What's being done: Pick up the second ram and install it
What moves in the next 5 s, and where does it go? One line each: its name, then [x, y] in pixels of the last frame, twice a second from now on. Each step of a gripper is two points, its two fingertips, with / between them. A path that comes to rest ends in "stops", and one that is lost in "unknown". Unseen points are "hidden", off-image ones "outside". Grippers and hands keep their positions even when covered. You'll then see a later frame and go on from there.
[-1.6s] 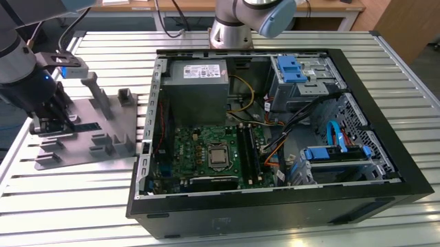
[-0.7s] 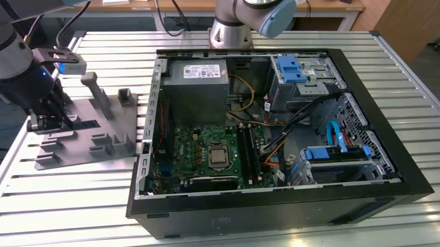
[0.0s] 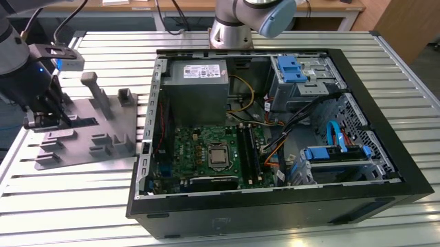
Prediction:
RAM stick: [65, 125] [64, 124] [63, 122] [62, 121] [61, 119] [59, 118] [58, 116] [57, 114] [55, 113] [54, 112] [52, 110]
gripper: [67, 126]/[67, 127] [66, 124]/[66, 126] [65, 123]/[65, 125] [64, 121]/[64, 123] [63, 120]/[62, 121] [61, 118]/[61, 120] [60, 117]/[60, 118] [59, 115]/[58, 117] [57, 113]/[57, 115] [56, 112]/[56, 114] [55, 110]/[54, 112]

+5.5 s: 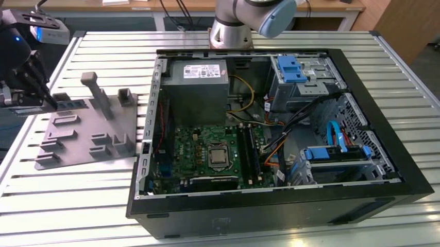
RAM stick: [51, 108] [49, 106] [47, 104] [45, 102] [44, 100] [42, 98] [40, 96] [38, 94] [35, 91] [32, 88] [29, 84]
gripper: [53, 109]/[53, 110] [52, 106]/[51, 108] [50, 105]/[50, 106] [49, 103]/[48, 104] [47, 101]/[47, 103] [45, 99]/[45, 101] [44, 97]/[43, 99] [42, 94]/[41, 96] [39, 91]/[39, 93] [36, 88]/[36, 90] [33, 84]/[32, 86]

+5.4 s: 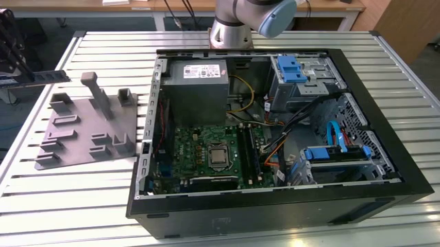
RAM stick: [27, 81] [24, 77] [21, 72] [21, 70] [24, 70] [35, 70] [48, 70] [61, 69] [73, 69] [85, 68] [98, 68]
gripper: [30, 81]/[30, 83] [27, 77]/[26, 79] [23, 72]/[22, 74] [23, 72]/[22, 74] [26, 72]/[25, 74] [39, 71]/[38, 73] [53, 71]/[52, 73] [67, 71]/[66, 73] [80, 71]/[80, 72] [91, 70]/[91, 72] [103, 70]/[103, 72]

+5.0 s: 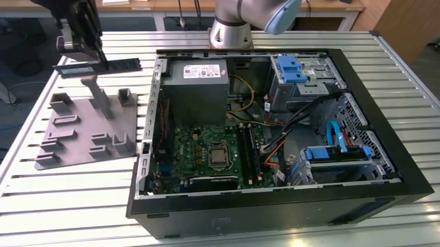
RAM stick: [98, 68] [110, 68] [122, 67] [134, 67] [147, 67] [159, 67] [170, 67] [180, 67] [191, 67] [202, 66] [213, 66]
gripper: [103, 70]/[103, 72] [114, 70]/[114, 72] [126, 70]/[126, 72] [138, 70]/[138, 71] [150, 69]/[150, 71] [162, 69]/[162, 71] [172, 69]/[172, 71] [183, 69]/[183, 71] [193, 69]/[194, 70] [205, 68]/[206, 70] [216, 68]/[216, 70]

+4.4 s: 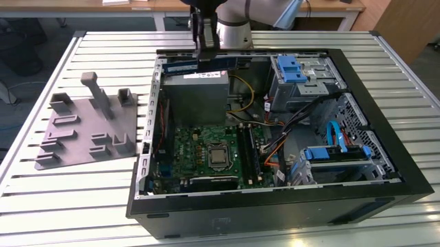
RAM stick: [200, 67] [211, 66] [221, 66] [232, 66] [241, 66] [250, 66] [260, 66] [269, 65] [278, 66] [285, 66] [288, 66]
gripper: [202, 68]/[202, 70] [214, 68]/[214, 70] [223, 68]/[224, 70] [233, 68]/[234, 70] [243, 68]/[243, 69] [252, 68]/[253, 69] [261, 68]/[262, 69] [270, 67]/[271, 69] [279, 67]/[280, 69] [289, 67]/[290, 69] [292, 67]/[293, 69]

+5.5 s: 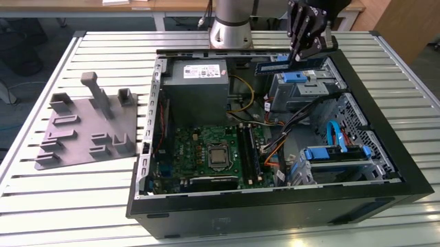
RAM stick: [290, 67] [287, 70] [283, 73] [279, 76] [276, 81] [273, 86] [270, 91] [265, 96] [259, 101] [254, 106] [249, 112]
gripper: [292, 68]/[293, 69] [289, 69]/[290, 71] [284, 72]/[285, 73] [280, 76]/[281, 78] [277, 82]/[278, 84] [274, 88]/[275, 90] [272, 93]/[272, 95] [267, 98]/[267, 100] [258, 102]/[259, 104] [251, 107]/[252, 109] [248, 113]/[248, 115]

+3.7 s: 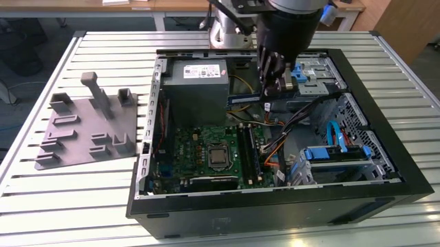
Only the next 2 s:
RAM stick: [263, 97] [257, 103] [252, 109] [247, 114] [243, 119]
gripper: [264, 100]/[264, 101] [255, 103]/[256, 105] [250, 109]/[250, 111] [247, 115]/[247, 117] [244, 122]/[245, 124]

